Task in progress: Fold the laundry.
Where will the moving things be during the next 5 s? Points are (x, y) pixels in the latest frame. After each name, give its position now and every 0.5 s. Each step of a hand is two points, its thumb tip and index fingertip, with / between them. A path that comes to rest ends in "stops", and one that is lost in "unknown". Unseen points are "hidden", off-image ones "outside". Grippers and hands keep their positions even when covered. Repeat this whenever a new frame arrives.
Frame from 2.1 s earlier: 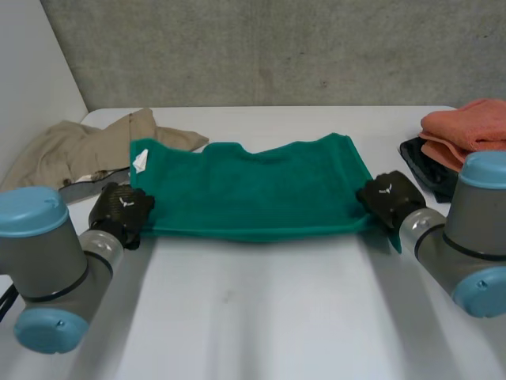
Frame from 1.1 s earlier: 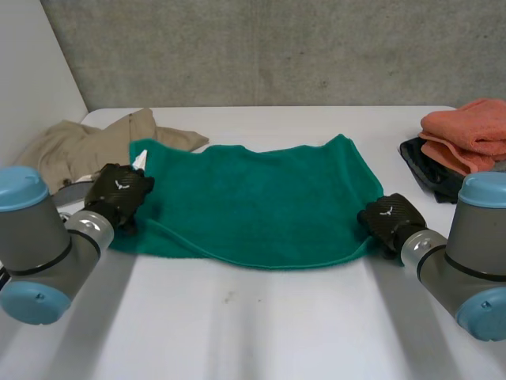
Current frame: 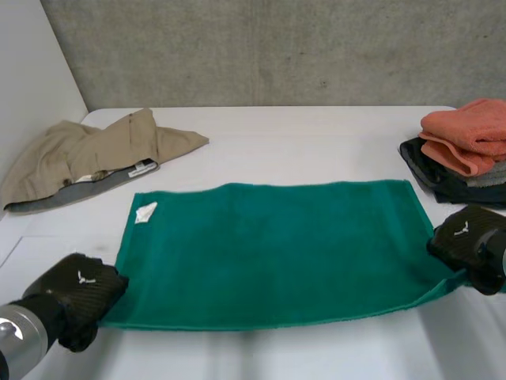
green towel: (277, 253) (277, 230) (281, 228) (281, 228) (300, 237) (267, 239) (263, 240) (253, 243) (248, 251) stops
left robot hand: (104, 318)/(119, 297) (136, 199)/(149, 180) (150, 202)/(172, 148) (153, 238)/(178, 172) (143, 227)/(167, 155) (144, 233)/(168, 158) (151, 233)/(176, 157) (158, 232)/(183, 156) (198, 224)/(215, 143) (223, 286)/(231, 218) (243, 243)/(277, 168)
right robot hand: (463, 275)/(436, 255) (413, 198)/(396, 180) (417, 187)/(394, 128) (427, 243)/(416, 224) (385, 194)/(366, 171) (207, 273)/(191, 260) (248, 245)/(231, 228) (247, 251)/(228, 230) (272, 251)/(239, 177) (286, 279)/(260, 216) (282, 292)/(246, 225)

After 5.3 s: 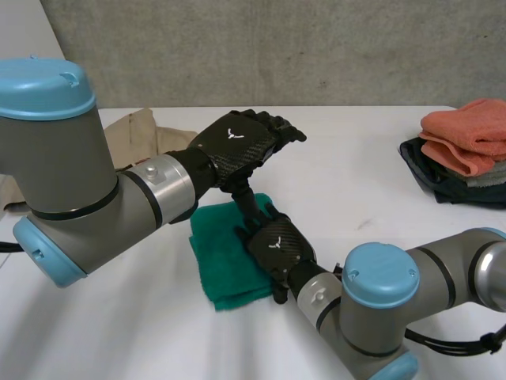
green towel: (245, 252) (262, 197) (384, 72) (481, 121) stops
khaki shorts: (98, 158) (98, 158) (98, 158) (98, 158) (98, 158) (98, 158) (98, 158) (98, 158) (105, 156) (137, 144) (207, 167)
left robot hand: (255, 218)/(304, 139) (248, 201)/(298, 119) (230, 149)/(276, 56) (243, 169)/(290, 79) (267, 179)/(323, 85) (139, 75)/(166, 27) (76, 170)/(92, 126) (102, 113)/(109, 88) (98, 152)/(110, 100) (135, 103)/(147, 73) (208, 113)/(225, 76)
right robot hand: (280, 300)/(237, 230) (285, 214)/(267, 186) (381, 67)/(372, 38) outside outside outside (378, 237)/(342, 168) (383, 244)/(349, 174) (383, 249)/(350, 178) (384, 250)/(352, 179) (399, 241)/(372, 171)

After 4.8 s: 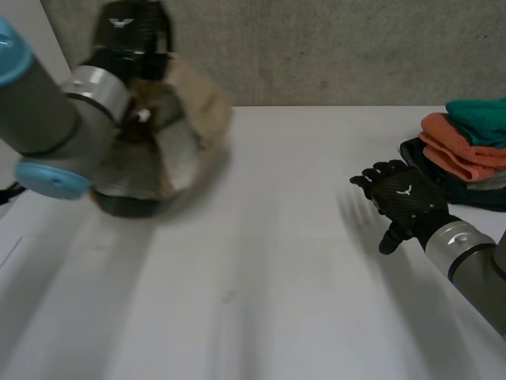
khaki shorts: (157, 136) (282, 212) (306, 227) (299, 212) (290, 193) (289, 201) (288, 209) (274, 200) (252, 157) (225, 55) (242, 187)
left robot hand: (158, 73)/(168, 57) (284, 172)/(310, 105) (240, 184)/(263, 133) (237, 206)/(253, 183) (225, 204)/(240, 175) (203, 218)/(216, 195) (181, 233)/(191, 216) (163, 181)/(172, 162) (149, 127)/(157, 104) outside (158, 240)/(172, 210)
right robot hand: (385, 250)/(353, 180) (419, 227)/(400, 157) (414, 242)/(403, 182) (387, 196)/(382, 166) (361, 134)/(352, 111) (352, 189)/(341, 165) (342, 244)/(330, 220) (350, 192)/(338, 167) (361, 129)/(347, 103) outside (334, 213)/(318, 192)

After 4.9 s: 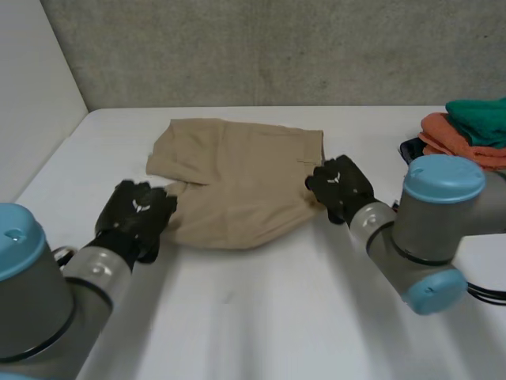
khaki shorts: (239, 182) (255, 205) (273, 212) (283, 205) (289, 210) (276, 219) (271, 223) (274, 225) (272, 225) (296, 177) (385, 58)
left robot hand: (155, 250)/(168, 219) (172, 198)/(185, 172) (195, 142)/(207, 119) (210, 145)/(228, 78) (201, 167)/(219, 93) (185, 157)/(197, 76) (233, 169)/(244, 90) (233, 251)/(246, 190) (283, 186)/(338, 104) (276, 185)/(327, 95) (257, 120)/(306, 17)
right robot hand: (329, 212)/(313, 191) (352, 219)/(337, 196) (375, 201)/(361, 176) (374, 195)/(358, 133) (401, 219)/(391, 194) (303, 231)/(261, 185) (314, 202)/(296, 129) (334, 233)/(309, 172) (293, 282)/(256, 213) (314, 198)/(301, 169) (417, 70)/(410, 40)

